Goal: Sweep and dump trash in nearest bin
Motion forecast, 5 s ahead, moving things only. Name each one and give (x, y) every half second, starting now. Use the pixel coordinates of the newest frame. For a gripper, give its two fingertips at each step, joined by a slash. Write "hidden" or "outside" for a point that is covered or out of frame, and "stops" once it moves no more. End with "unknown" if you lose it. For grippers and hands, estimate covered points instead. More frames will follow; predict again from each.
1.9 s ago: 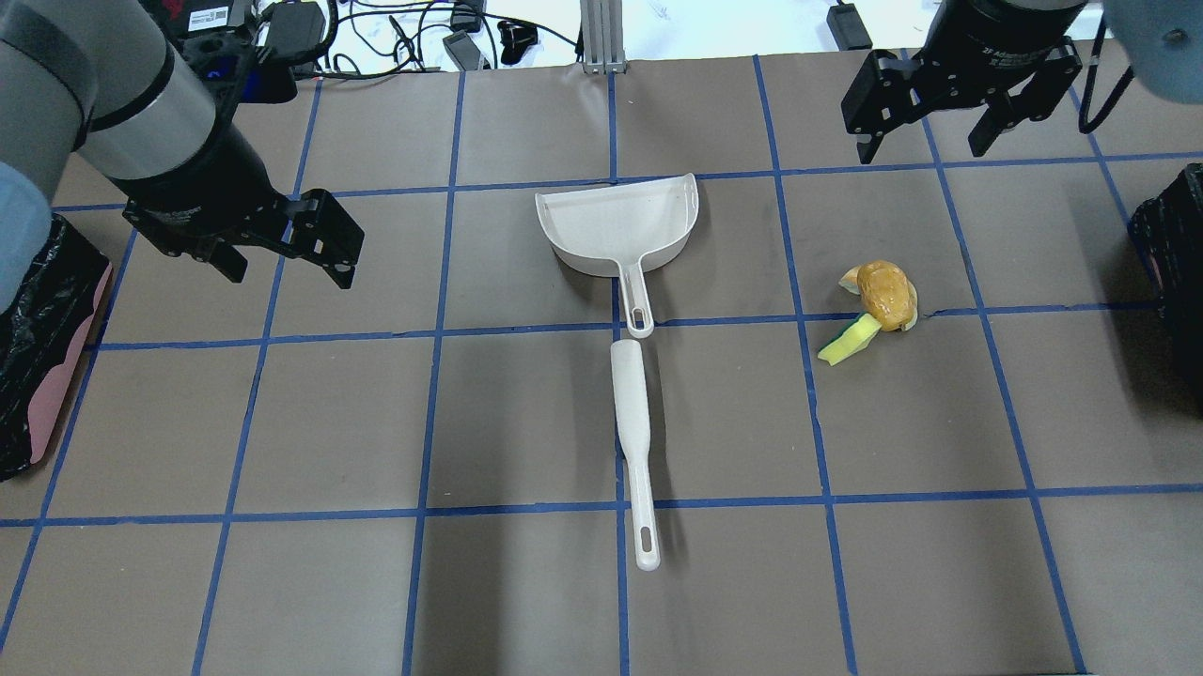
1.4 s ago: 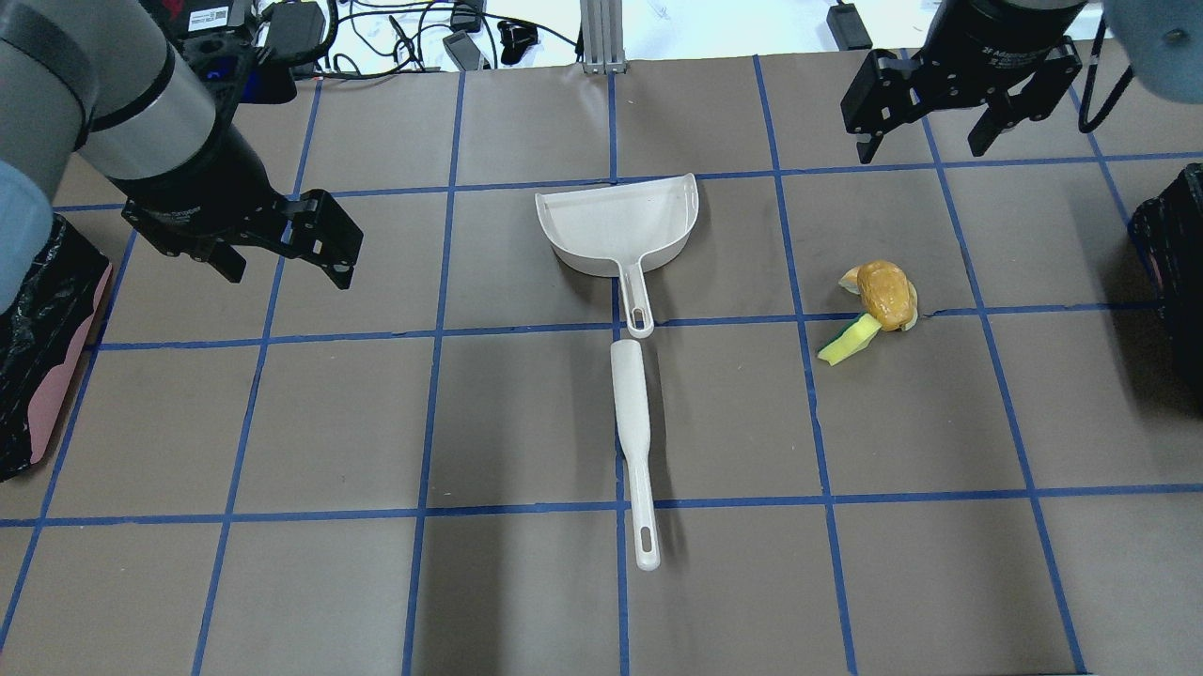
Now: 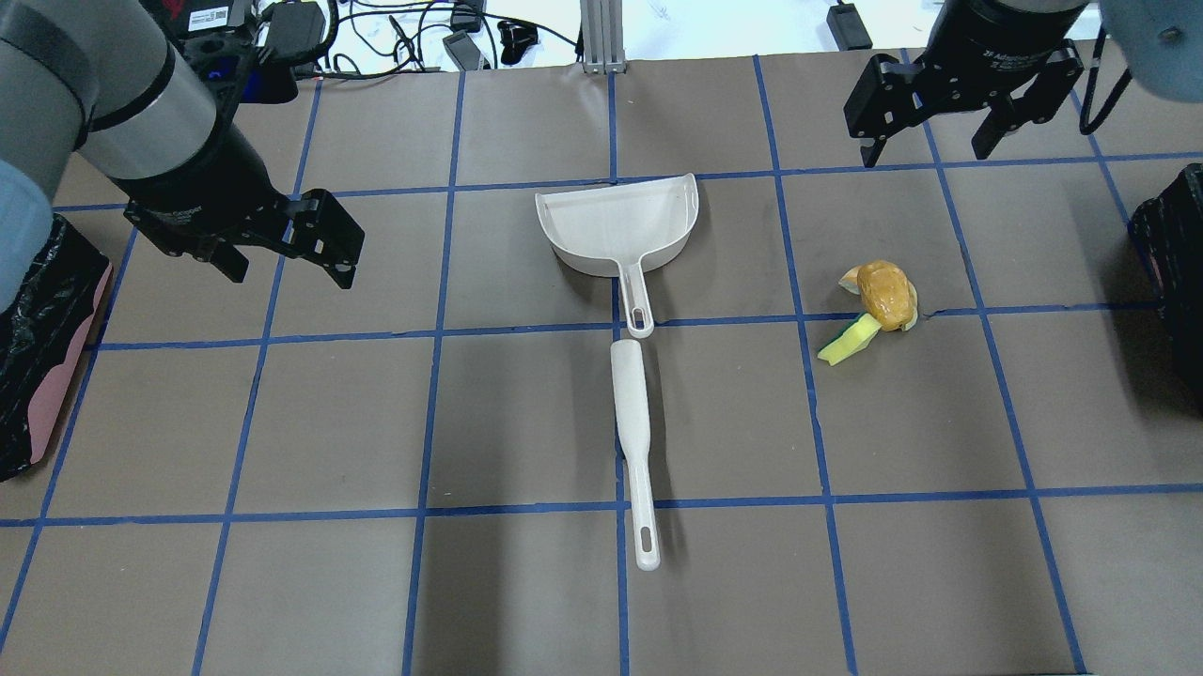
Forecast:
golden-brown bread roll: (885, 295) (885, 295) (885, 295) (885, 295) (883, 296) (868, 301) (855, 304) stops
robot's left gripper: (247, 275)/(346, 280) (251, 278)/(350, 284) (276, 305)/(371, 310) (372, 355)/(466, 363) (461, 420)/(550, 429) (495, 455)/(583, 462) (512, 471)/(601, 474) (538, 492)/(628, 493) (558, 512)/(647, 513) (577, 518)/(664, 519) (584, 524)/(670, 524)
robot's right gripper: (868, 162)/(970, 153) (868, 159)/(971, 150) (914, 138)/(1015, 136) (1044, 146)/(1148, 155) (1193, 214)/outside outside outside outside outside (1175, 213)/outside (972, 165)/(1048, 152)

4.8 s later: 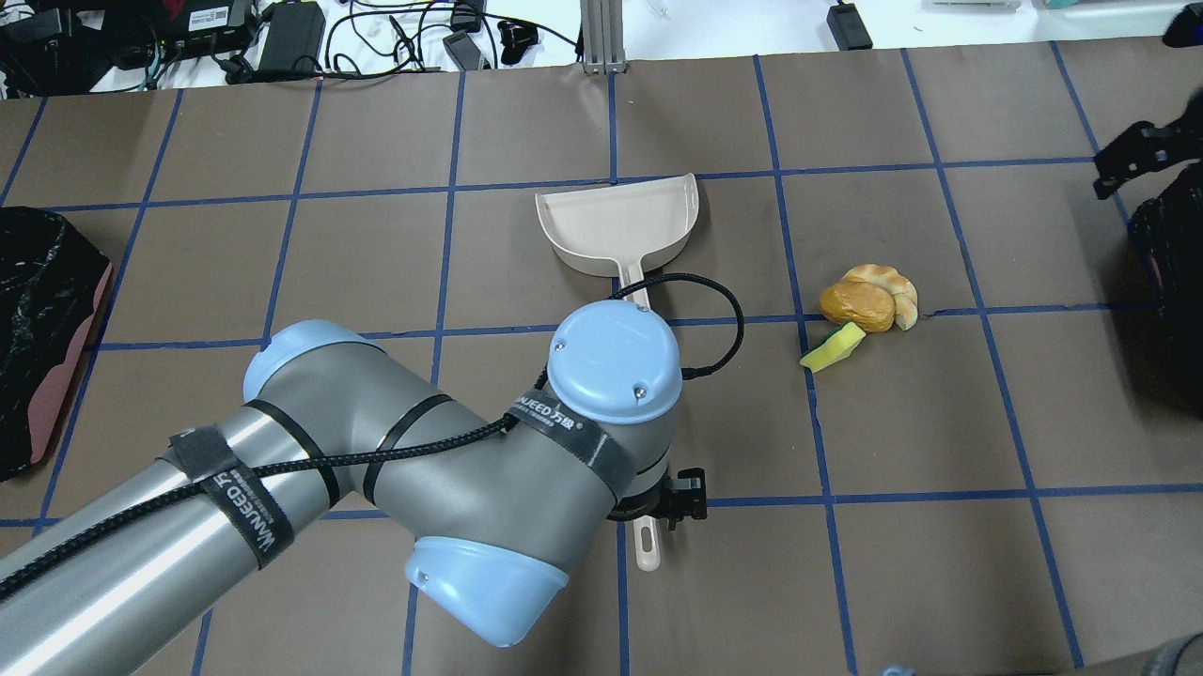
white dustpan: (620, 233) (620, 233) (620, 233) (620, 233) (620, 233) (617, 234) (655, 225) (707, 212) (778, 206) (924, 225) (987, 248)
white hand brush: (635, 443) (635, 443) (635, 443) (635, 446) (629, 450) (602, 452) (540, 402) (468, 335) (415, 277) (471, 260) (555, 280)
robot's left gripper: (582, 522)/(668, 522) (593, 524)/(675, 524) (600, 526)/(672, 527) (628, 532)/(650, 532) (620, 532)/(644, 532) (586, 543)/(610, 541) (527, 509)/(553, 506) (442, 421)/(468, 418) (408, 363)/(433, 358) (489, 339)/(512, 331) (604, 363)/(626, 353)
robot's right gripper: (1046, 175)/(1127, 162) (833, 163)/(899, 150) (687, 198)/(748, 187) (618, 250)/(682, 244) (609, 295)/(672, 290) (621, 309)/(660, 305) (633, 307)/(656, 305) (681, 279)/(704, 275) (858, 265)/(881, 254) (1055, 259)/(1066, 241) (1149, 259)/(1146, 239)

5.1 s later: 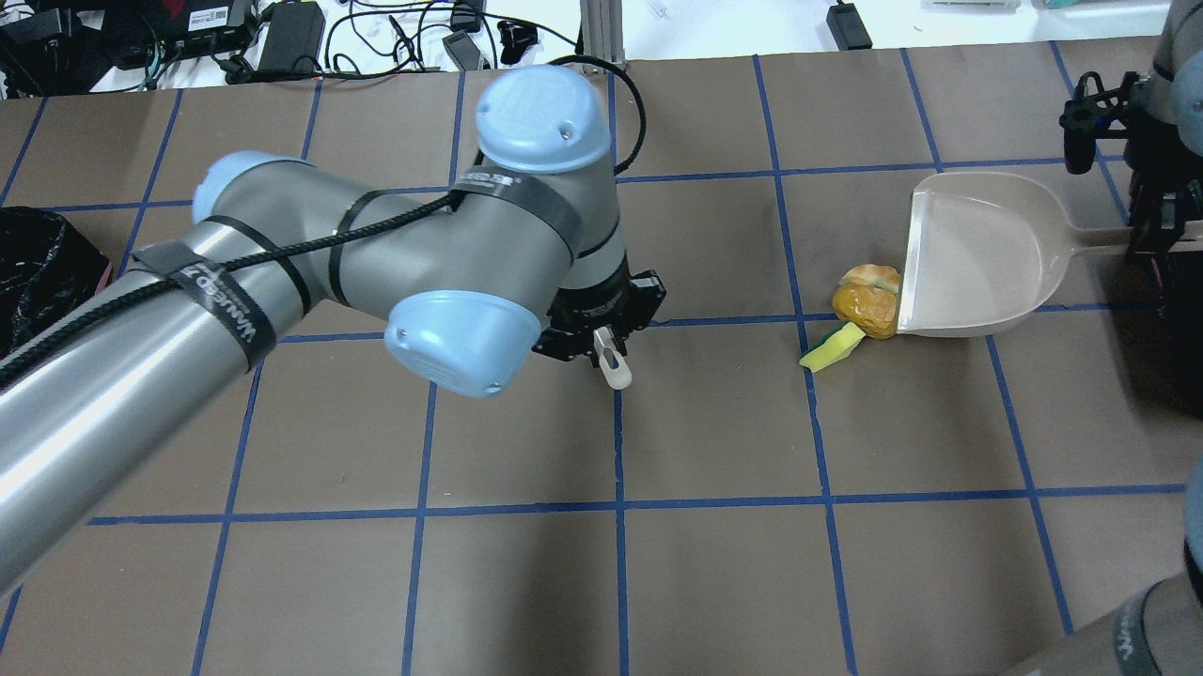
white dustpan: (998, 253) (1019, 276) (1037, 297) stops
white hand brush: (573, 285) (642, 317) (709, 349) (745, 369) (780, 390) (807, 409) (824, 417) (838, 401) (861, 367) (881, 340) (938, 318)
golden-brown bread roll: (867, 310) (859, 306) (851, 302) hidden hidden hidden (851, 300) (851, 299) (873, 285) (899, 269) (955, 253)
robot's left gripper: (629, 372)/(651, 362) (691, 397)/(712, 386) (748, 431)/(768, 420) (772, 451)/(793, 441) (812, 470)/(832, 458) (858, 486)/(878, 473) (872, 491)/(892, 478) (877, 477)/(898, 467) (875, 449)/(897, 442) (900, 405)/(922, 402) (936, 384)/(959, 382)
robot's right gripper: (1162, 259)/(1156, 239) (1181, 255)/(1168, 237) (1195, 260)/(1181, 241) (1195, 269)/(1183, 250) (1184, 278)/(1175, 258) stops

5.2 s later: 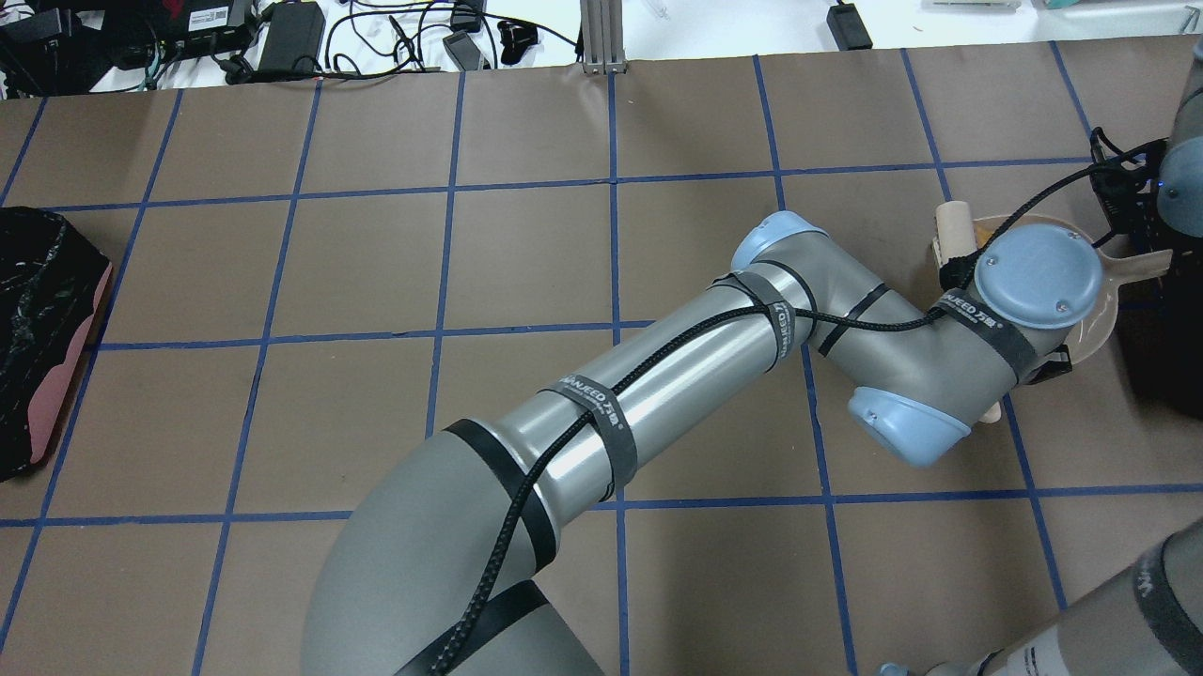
white hand brush: (970, 306) (990, 318) (983, 331) (951, 343) (889, 308) (866, 293) (866, 289) (885, 293) (928, 307) (968, 320) (983, 326)
golden-brown bread roll: (985, 244) (953, 254) (938, 254) (943, 261) hidden hidden hidden hidden hidden (992, 259) (1003, 262)
robot's left gripper: (966, 385)/(991, 384) (998, 399)/(1023, 397) (983, 417)/(1008, 414) (973, 426)/(997, 419) (913, 382)/(935, 375) (902, 363)/(921, 351) (898, 359)/(918, 350) (895, 355)/(916, 348) (919, 360)/(941, 356) (966, 398)/(990, 396) (980, 403)/(1004, 402)

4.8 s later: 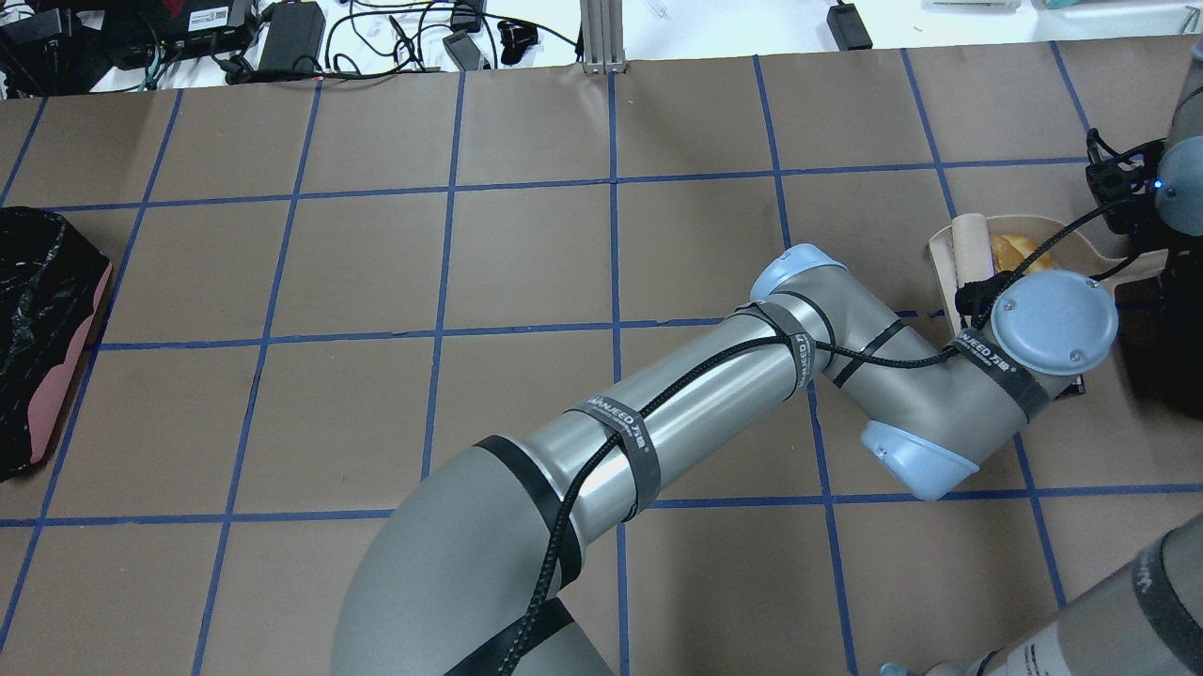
white dustpan: (1028, 297) (1025, 294) (1022, 289) (1020, 283) (1036, 263) (1108, 234) (1194, 231) hidden hidden hidden hidden
white hand brush: (985, 321) (953, 320) (891, 302) (830, 284) (753, 272) (673, 325) (617, 368) (609, 387) (606, 397) (607, 406) (606, 413)
golden-brown bread roll: (1008, 261) (995, 261) (985, 258) (975, 255) (989, 236) (1075, 202) (1188, 195) hidden hidden hidden hidden
pale croissant: (1030, 265) (1024, 263) (1019, 259) (1015, 255) (1031, 237) (1075, 208) hidden hidden hidden hidden hidden
yellow sponge piece: hidden hidden hidden (1000, 308) (1013, 291) (1091, 262) (1196, 259) hidden hidden hidden hidden
robot's left gripper: (982, 400)/(1006, 399) (960, 414)/(983, 413) (921, 417)/(944, 415) (826, 370)/(849, 369) (727, 354)/(750, 354) (652, 417)/(675, 420) (598, 461)/(621, 463) (584, 484)/(607, 485) (594, 485)/(617, 486) (594, 492)/(617, 493) (590, 497)/(613, 499)
robot's right gripper: (1180, 277)/(1169, 257) (1178, 277)/(1167, 258) (1165, 276)/(1155, 256) (1156, 277)/(1147, 257) (1176, 270)/(1169, 249) outside outside outside outside outside outside

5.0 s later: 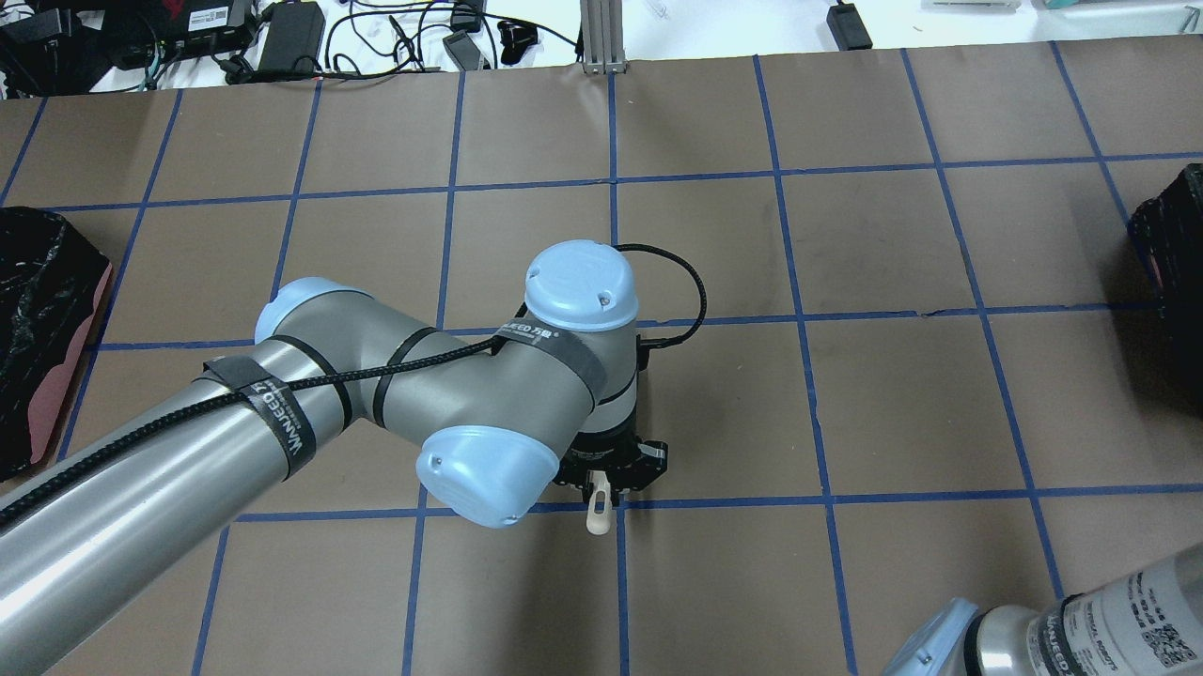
white dustpan: hidden hidden (1180, 160) (1036, 119) (867, 126) (704, 159) (624, 203) (619, 227) stops
white hand brush: (605, 411) (621, 435) stops
robot's left gripper: (590, 497)/(613, 499) (575, 496)/(627, 500) (570, 466)/(648, 470) (524, 331)/(613, 335) (337, 216)/(433, 211) (224, 223)/(321, 215) (219, 237)/(317, 231) (220, 241)/(317, 236) (248, 236)/(345, 234) (256, 234)/(354, 235) (258, 241)/(355, 242)
robot's right gripper: outside outside outside (1139, 176)/(1161, 163) (899, 191)/(924, 186) (707, 233)/(732, 231) (621, 278)/(645, 278) (616, 306)/(640, 306) (614, 309)/(637, 309) (613, 309)/(638, 310) (595, 278)/(658, 280)

